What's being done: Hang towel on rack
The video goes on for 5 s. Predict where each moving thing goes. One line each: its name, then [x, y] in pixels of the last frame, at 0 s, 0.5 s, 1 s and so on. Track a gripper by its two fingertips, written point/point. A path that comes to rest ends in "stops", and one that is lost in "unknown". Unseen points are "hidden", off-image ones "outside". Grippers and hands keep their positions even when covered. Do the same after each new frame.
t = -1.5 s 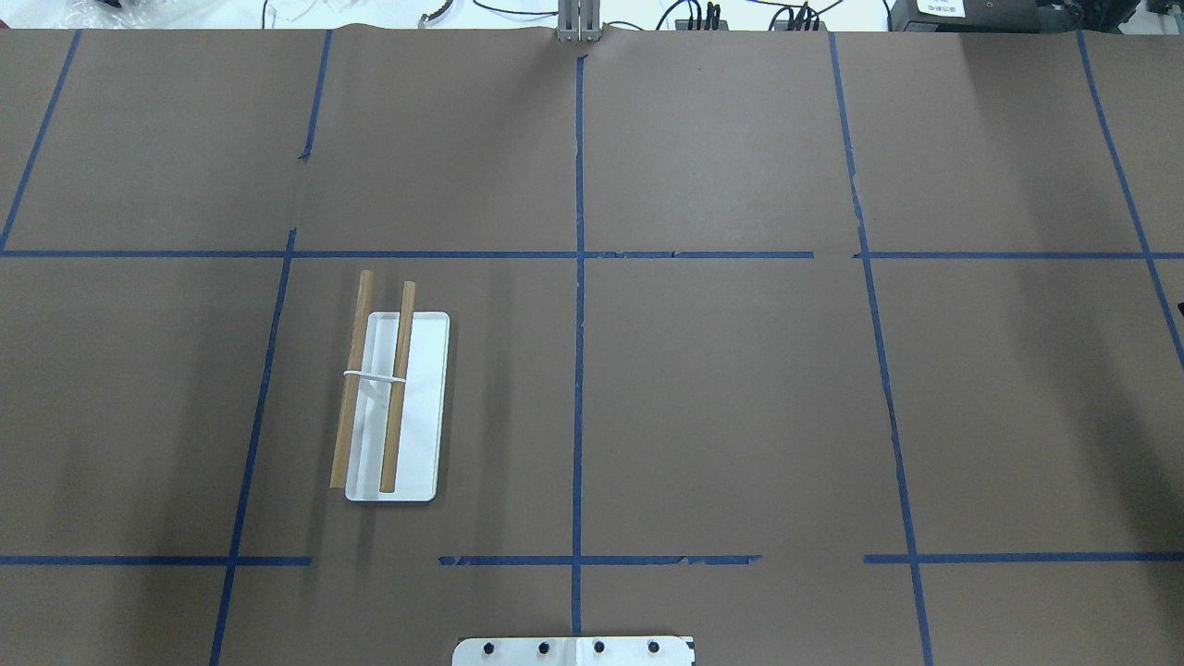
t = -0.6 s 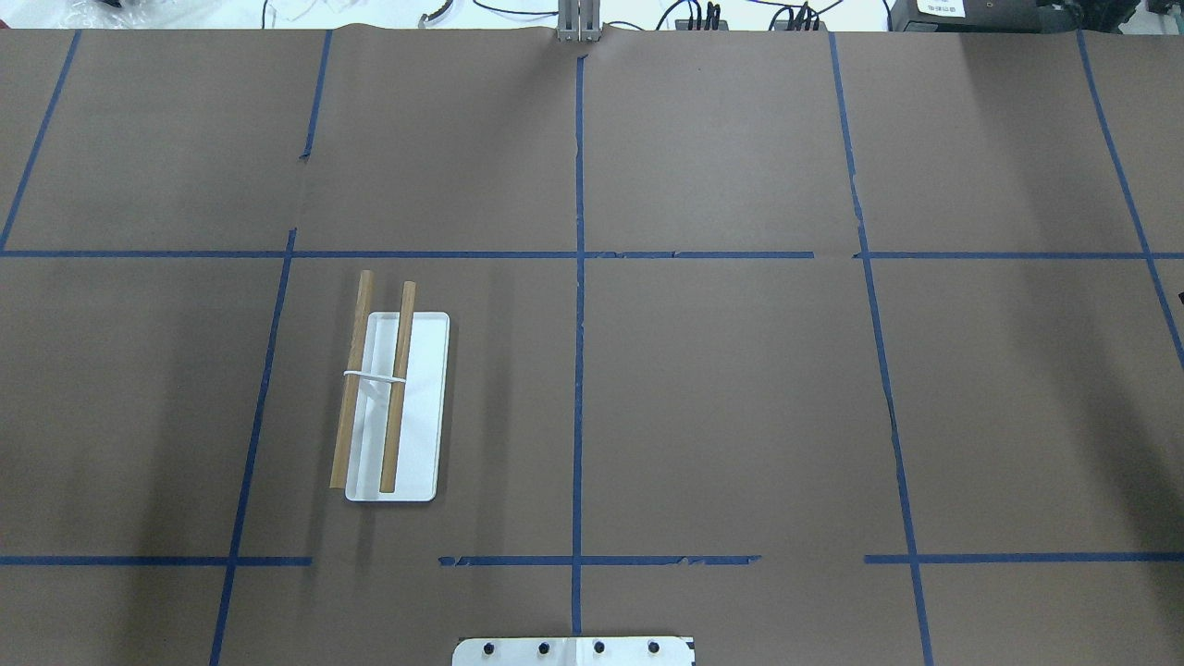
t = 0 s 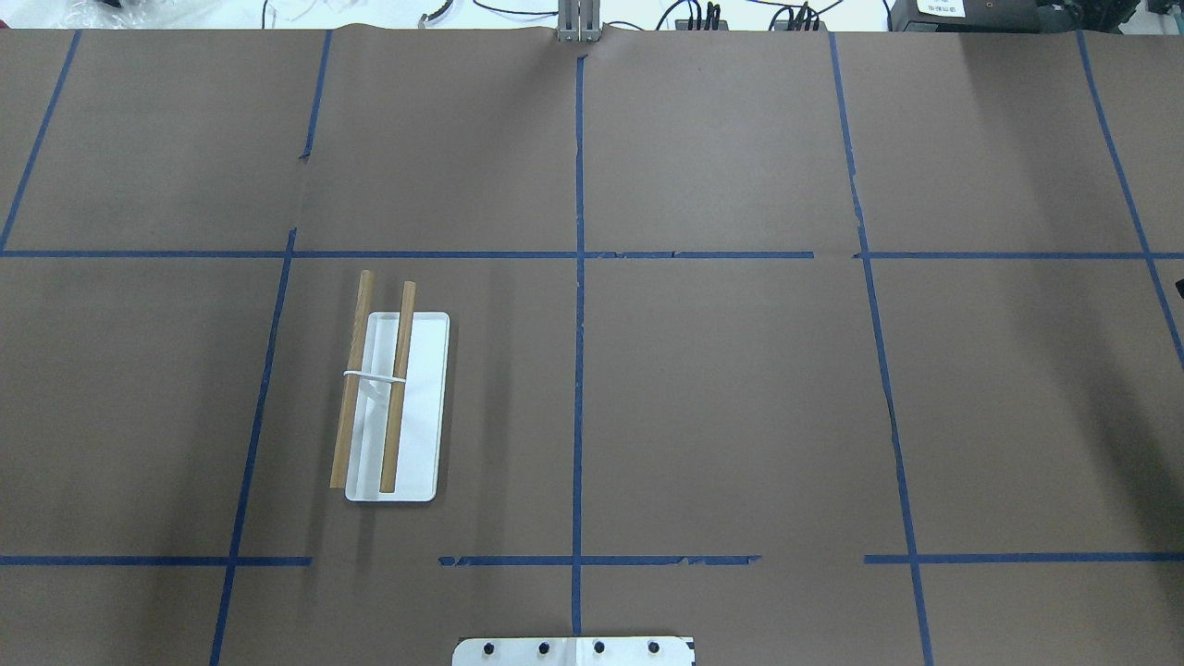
purple towel: hidden hidden hidden hidden hidden hidden hidden [818, 311] [727, 327] [618, 350] [578, 364]
robot's left gripper: outside outside outside outside outside outside outside outside [47, 198]/[96, 171] [266, 204]/[328, 167] [428, 271]/[491, 216]
robot's right gripper: outside outside outside outside outside outside outside [973, 256]/[974, 257] [744, 265]/[745, 266] [615, 297]/[617, 298] [572, 304]/[574, 306]

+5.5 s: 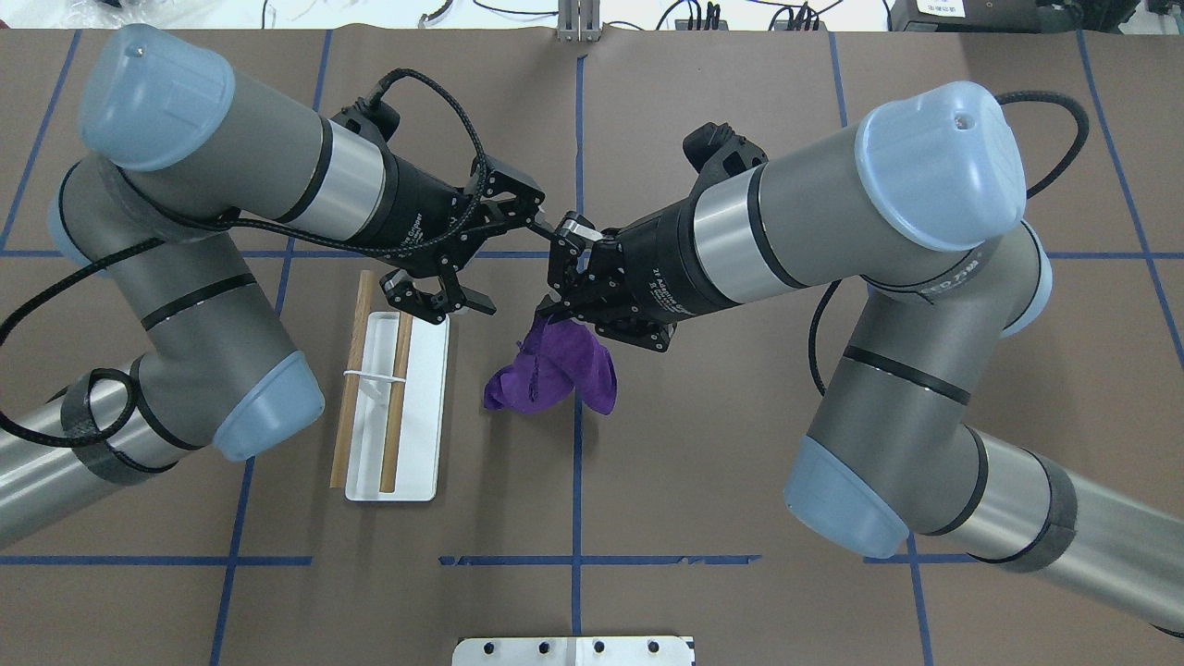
purple towel: [553, 370] [553, 370] [553, 370] [553, 370] [552, 373] [524, 372] [435, 355] [332, 342] [326, 342] [366, 353] [392, 361]
robot's left gripper: [494, 303]/[551, 238] [515, 325]/[561, 273] [529, 320]/[547, 300] [537, 312]/[538, 311] [536, 311]/[537, 311] [514, 312]/[514, 311] [380, 291]/[381, 291] [193, 302]/[193, 302] [174, 307]/[176, 307] [149, 317]/[191, 293] [86, 294]/[146, 278]
robot's right gripper: [550, 310]/[552, 312] [544, 309]/[546, 311] [544, 307]/[546, 309] [545, 307]/[546, 309] [539, 301]/[553, 314] [549, 265]/[609, 325] [673, 249]/[733, 319] [692, 252]/[750, 320] [695, 251]/[753, 319] [726, 244]/[782, 313] [884, 252]/[944, 302]

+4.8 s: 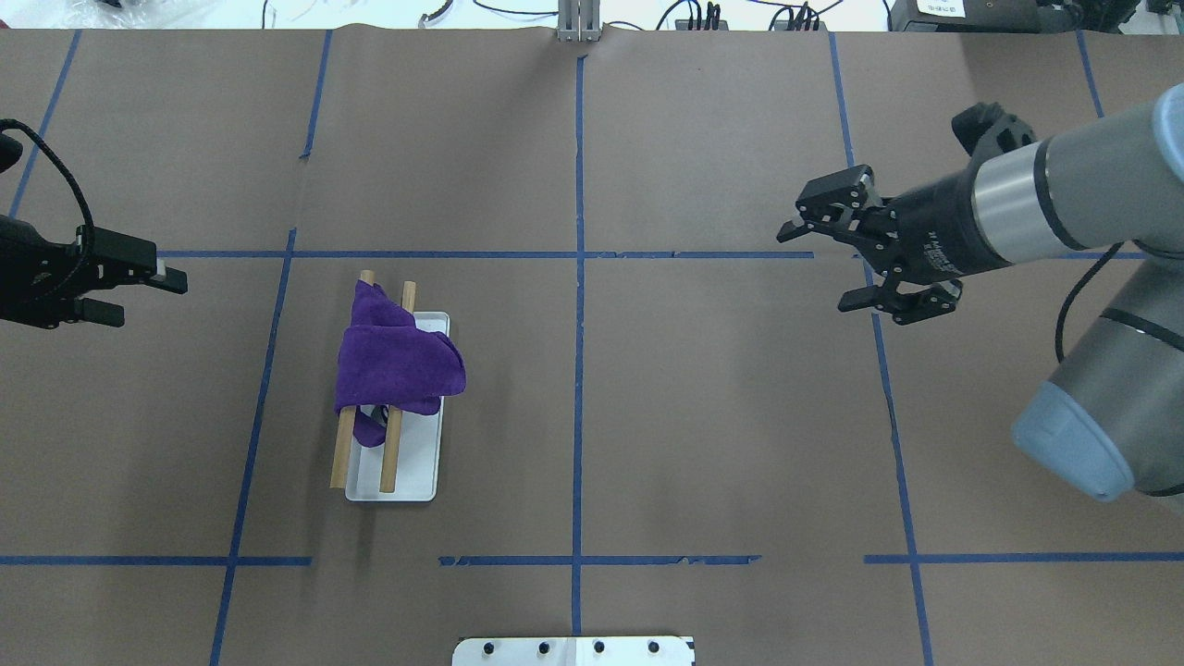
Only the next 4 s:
robot's left gripper: [117, 312]/[176, 286] outside/[23, 255] outside outside outside outside outside outside outside
robot's right gripper: [817, 241]/[874, 301] [1028, 267]/[1096, 298] outside outside outside outside outside outside outside

